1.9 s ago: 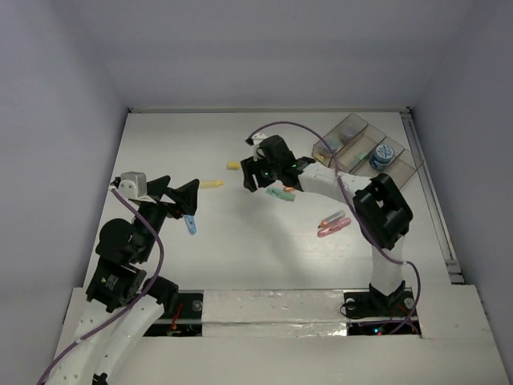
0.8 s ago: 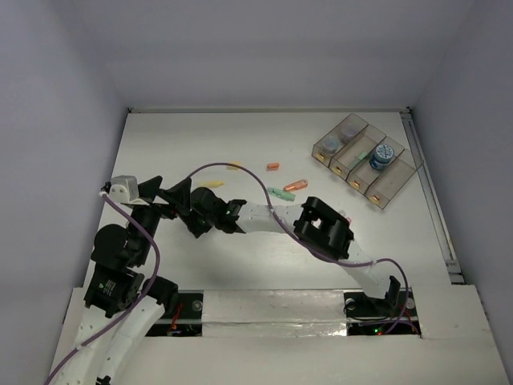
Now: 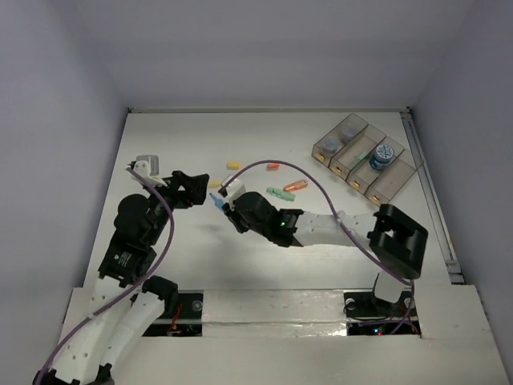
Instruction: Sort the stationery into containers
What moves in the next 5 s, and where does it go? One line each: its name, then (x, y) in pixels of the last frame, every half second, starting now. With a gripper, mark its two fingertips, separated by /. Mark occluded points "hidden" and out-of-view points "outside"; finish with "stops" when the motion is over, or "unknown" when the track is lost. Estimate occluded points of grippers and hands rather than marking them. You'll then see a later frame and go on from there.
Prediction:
blue correction tape: (220, 202) (236, 185) (241, 183) (234, 208) (237, 226) (240, 232) hidden hidden hidden (241, 220) (240, 220)
robot's left gripper: (184, 175)/(207, 174) (212, 186)/(227, 181) (219, 191)/(225, 185) (205, 187)/(215, 182) (197, 185)/(212, 180) (204, 191)/(219, 186) (206, 198)/(221, 193) (203, 200)/(218, 194) (217, 211)/(230, 205) (226, 211)/(236, 205) (230, 210)/(237, 206)
robot's right gripper: (229, 215)/(234, 210) (244, 196)/(249, 192) (250, 190)/(255, 187) (237, 216)/(241, 213) (245, 237)/(249, 234) (250, 246)/(255, 243) (243, 243)/(255, 235) (242, 235)/(248, 232) (247, 226)/(253, 222) (244, 225)/(249, 219) (240, 223)/(245, 218)

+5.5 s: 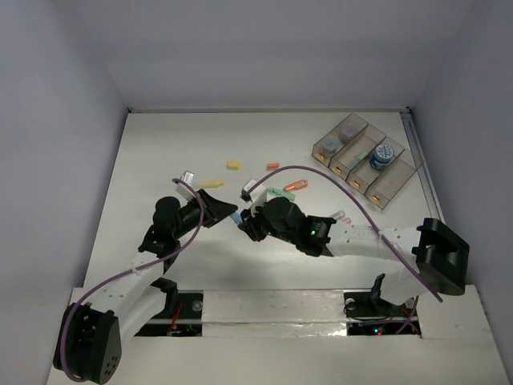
blue correction tape: (239, 220) (237, 217) (234, 214) (236, 204) (232, 203) (230, 202) (226, 200) (223, 198) (224, 199) stops
robot's left gripper: (234, 206)/(236, 205) (233, 208)/(234, 207) (231, 202)/(232, 201) (226, 184)/(228, 183) (222, 181)/(224, 181) (220, 182)/(222, 181) stops
robot's right gripper: (239, 223)/(244, 218) (233, 227)/(245, 214) (238, 237)/(255, 218) (235, 230)/(251, 209) (228, 218)/(243, 196) (221, 214)/(233, 195) (217, 210)/(227, 195) (221, 205)/(223, 202) (219, 214)/(228, 198) (220, 209)/(224, 201) (224, 212)/(228, 205)

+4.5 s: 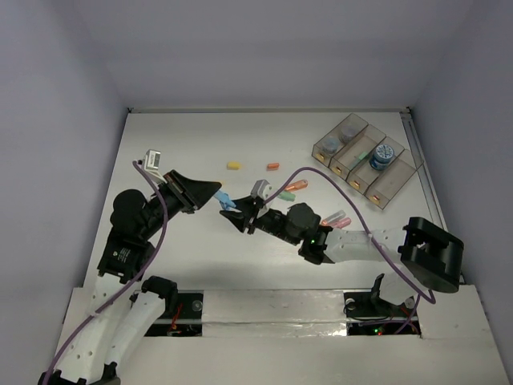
robot's left gripper: (218, 183)/(220, 183) (216, 181)/(218, 181) (215, 183)/(218, 183) (220, 188)/(222, 188) (221, 188)/(223, 188) (220, 189)/(223, 189) (223, 191)/(225, 191) (224, 192)/(226, 192) (226, 191)/(228, 191) (223, 185)/(225, 184) (222, 181)/(224, 181)
robot's right gripper: (220, 208)/(224, 201) (225, 212)/(229, 205) (229, 218)/(233, 212) (230, 224)/(234, 218) (230, 224)/(234, 218) (232, 223)/(236, 218) (227, 220)/(232, 215) (226, 217)/(231, 212) (228, 214)/(233, 209) (225, 206)/(231, 201) (225, 203)/(230, 197)

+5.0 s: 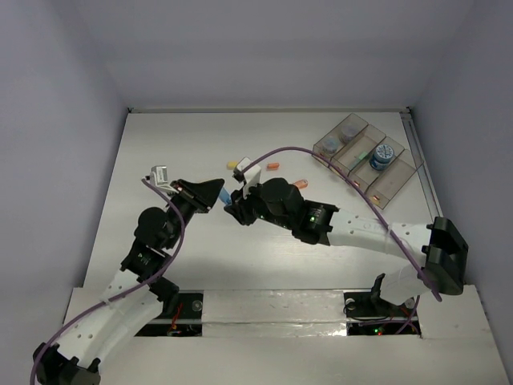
blue correction tape: (225, 197) (238, 172) (318, 148) hidden hidden hidden (388, 192) hidden hidden hidden (386, 192)
robot's left gripper: (222, 181)/(224, 181) (218, 189)/(238, 189) (191, 189)/(215, 194) (167, 197)/(194, 208) (164, 200)/(190, 213) (164, 200)/(190, 213) (166, 199)/(193, 211) (174, 194)/(203, 202) (174, 190)/(204, 195) stops
robot's right gripper: (225, 203)/(230, 197) (233, 179)/(239, 174) (307, 154)/(314, 154) (384, 172)/(390, 176) (383, 186)/(389, 190) (383, 184)/(392, 191) (380, 170)/(387, 175) (292, 178)/(296, 177) (267, 190)/(278, 178) (273, 199)/(282, 188) (272, 197)/(276, 192)

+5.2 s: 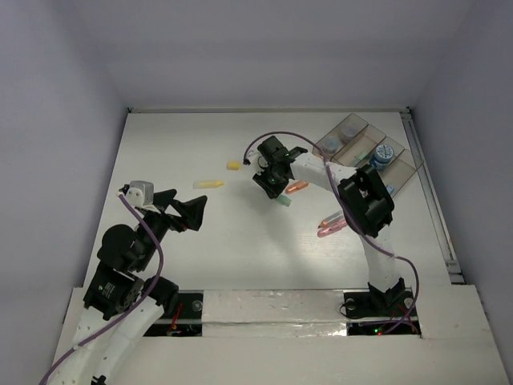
green correction tape: (278, 197) (265, 175) (256, 176) (252, 172) (250, 176) (248, 179) (246, 181) (243, 183) (243, 184) (248, 186) (248, 194)
robot's left gripper: (176, 189)/(205, 195) (197, 191)/(219, 196) (223, 201)/(234, 202) (238, 198)/(250, 198) (242, 195)/(251, 196) (248, 194)/(252, 194) (248, 193)/(250, 193) (244, 195)/(246, 196) (242, 196)/(245, 197) (244, 198)/(246, 198) (242, 182)/(243, 182)
robot's right gripper: (270, 196)/(273, 192) (258, 170)/(263, 168) (251, 169)/(256, 170) (250, 164)/(255, 165) (246, 167)/(251, 168) (246, 171)/(250, 172) (243, 174)/(247, 175) (239, 179)/(244, 179) (239, 183)/(244, 183) (245, 185)/(250, 186) (245, 189)/(259, 189)

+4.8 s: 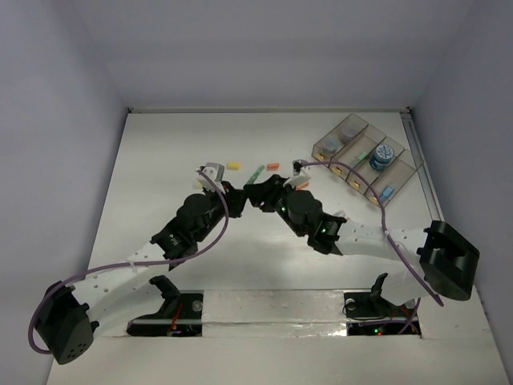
green correction tape: (252, 178) (239, 214) (224, 225) (229, 223) (233, 222) (237, 221) (358, 171) (394, 176) (385, 189) (385, 189) hidden
robot's left gripper: (246, 190)/(248, 190) (241, 180)/(242, 180) (225, 185)/(227, 185) (207, 185)/(208, 185) (200, 187)/(203, 188) (174, 189)/(182, 190) (180, 193)/(197, 199) (185, 196)/(203, 205) (184, 195)/(202, 205) (188, 190)/(208, 200) (197, 185)/(206, 188)
robot's right gripper: (244, 187)/(253, 188) (252, 189)/(267, 189) (253, 207)/(255, 206) (217, 218)/(232, 210) (215, 228)/(223, 222) (235, 218)/(240, 215) (375, 153)/(380, 156) (402, 170)/(406, 174) (395, 168)/(412, 183) (358, 155)/(371, 161) (278, 177)/(284, 175)

